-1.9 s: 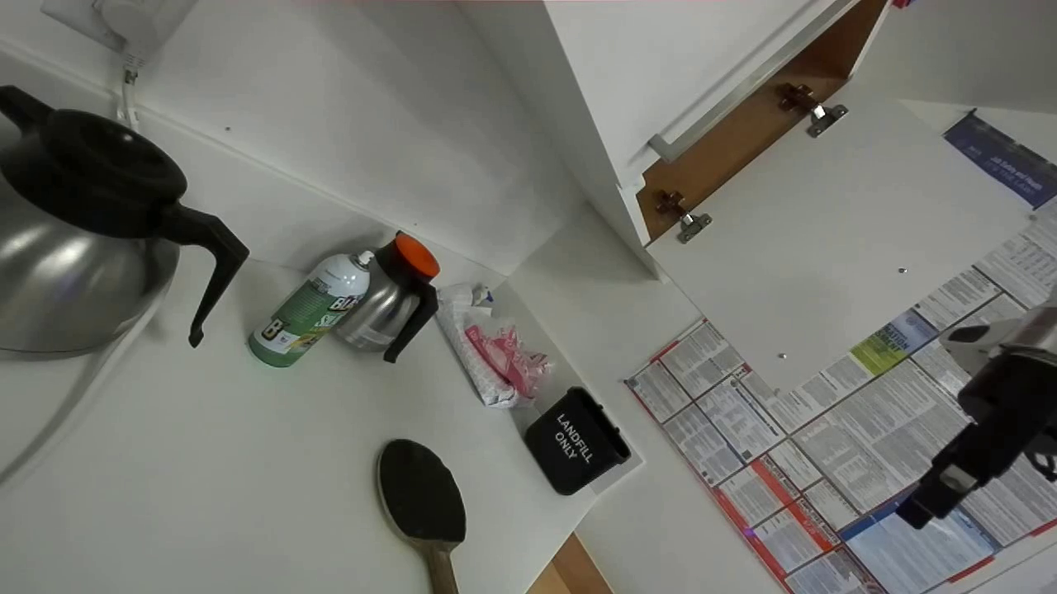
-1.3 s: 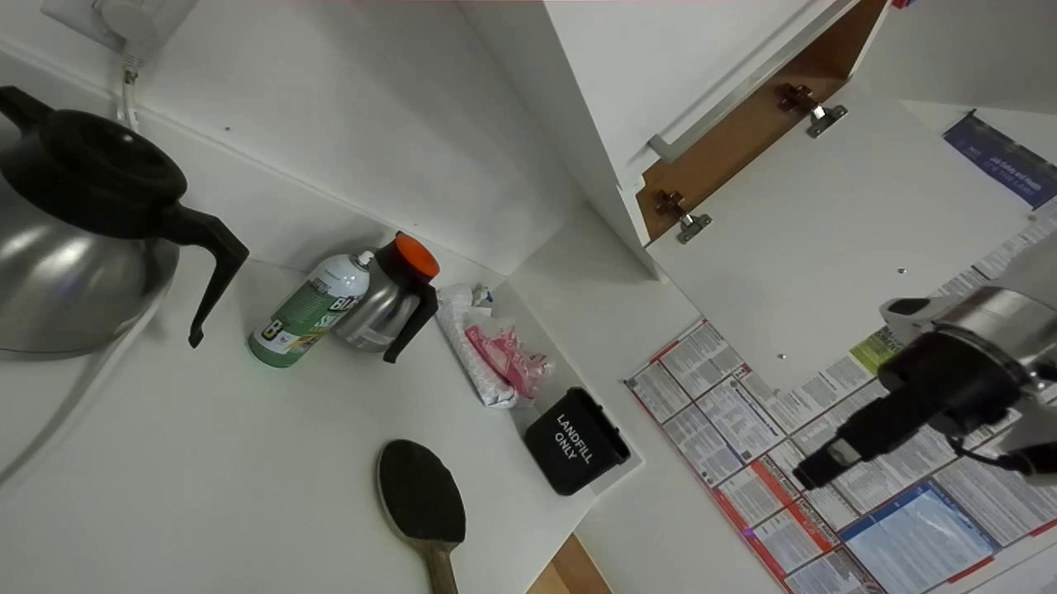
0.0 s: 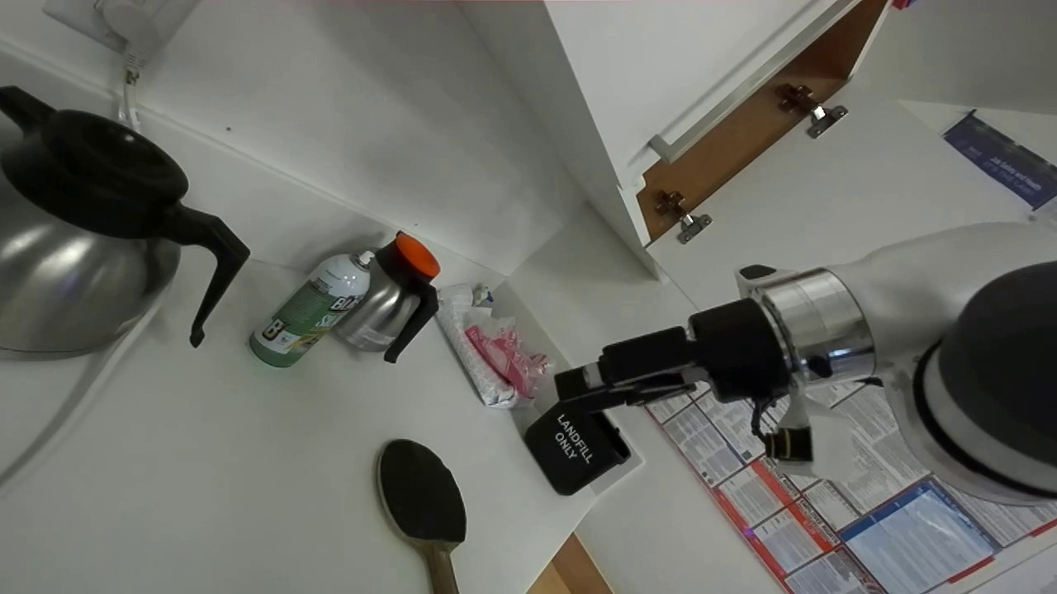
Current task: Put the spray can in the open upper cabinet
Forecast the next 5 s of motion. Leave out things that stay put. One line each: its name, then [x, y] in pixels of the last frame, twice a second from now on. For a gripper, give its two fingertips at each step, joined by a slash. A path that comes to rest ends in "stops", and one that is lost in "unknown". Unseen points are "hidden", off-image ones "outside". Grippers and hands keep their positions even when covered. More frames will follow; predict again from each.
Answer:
gripper: [585, 401]/[560, 388] [503, 381]/[460, 369] [434, 377]/[380, 366] [396, 356]/[340, 340] [390, 319]/[335, 299] [375, 309]/[318, 289] [365, 312]/[309, 291] [351, 318]/[294, 298] [347, 318]/[289, 297] [338, 313]/[292, 295] [341, 308]/[297, 292]

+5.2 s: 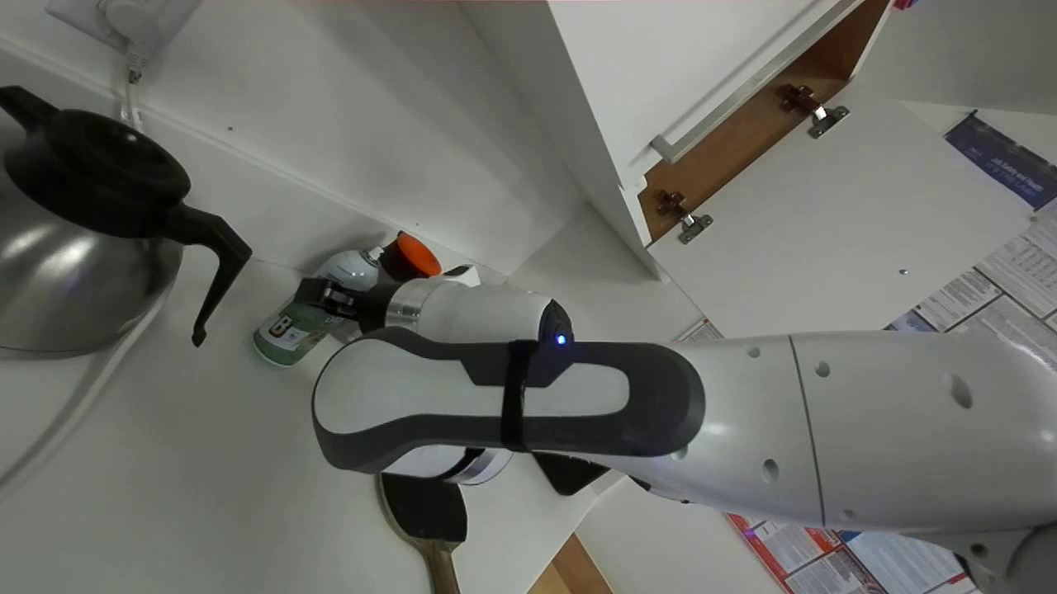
green spray can: [317, 307] [386, 321] [484, 344] [559, 342] [614, 313] [660, 292] [688, 288] [716, 285] [737, 272] [744, 245] [737, 210]
gripper: [348, 311]/[304, 294] [410, 325]/[369, 304] [510, 359]/[475, 335] [582, 353]/[550, 326] [638, 327]/[608, 296] [685, 306]/[656, 275] [736, 295]/[708, 262] [760, 288]/[733, 254] [754, 291]/[727, 258] [774, 259]/[746, 227] [788, 214]/[764, 180]

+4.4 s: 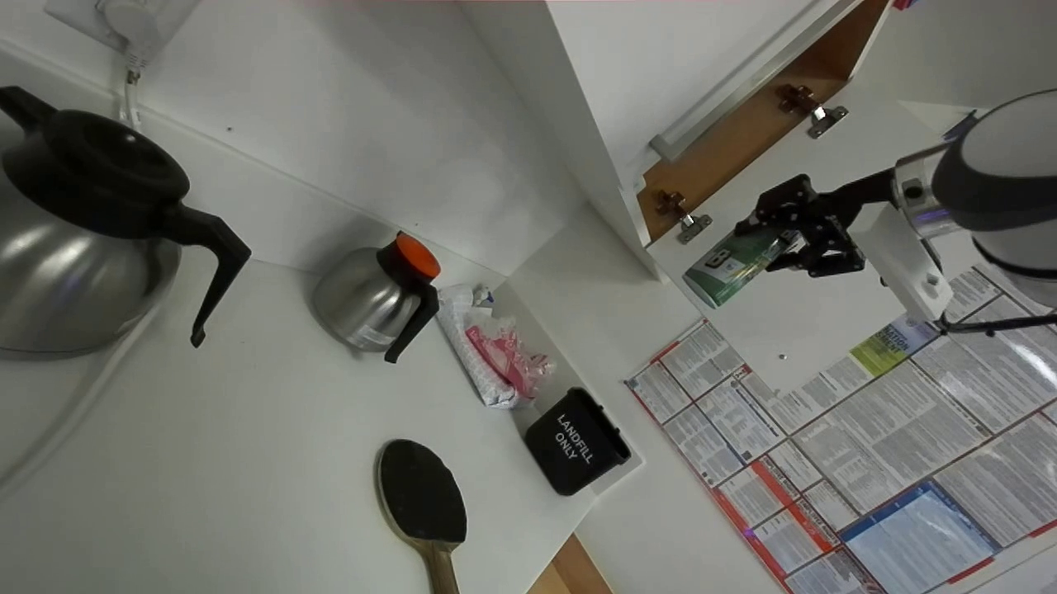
green spray can: [745, 252] [739, 217] [732, 182] [720, 169] [704, 171] [688, 173] stops
gripper: [770, 266]/[742, 234] [787, 222]/[762, 188] [779, 195]/[757, 160] [734, 174]/[711, 141] [709, 183]/[687, 153] [697, 186]/[675, 156] [691, 184]/[666, 152] [718, 176]/[688, 138] [752, 167]/[722, 129] [767, 157]/[739, 118] [790, 161]/[766, 120]

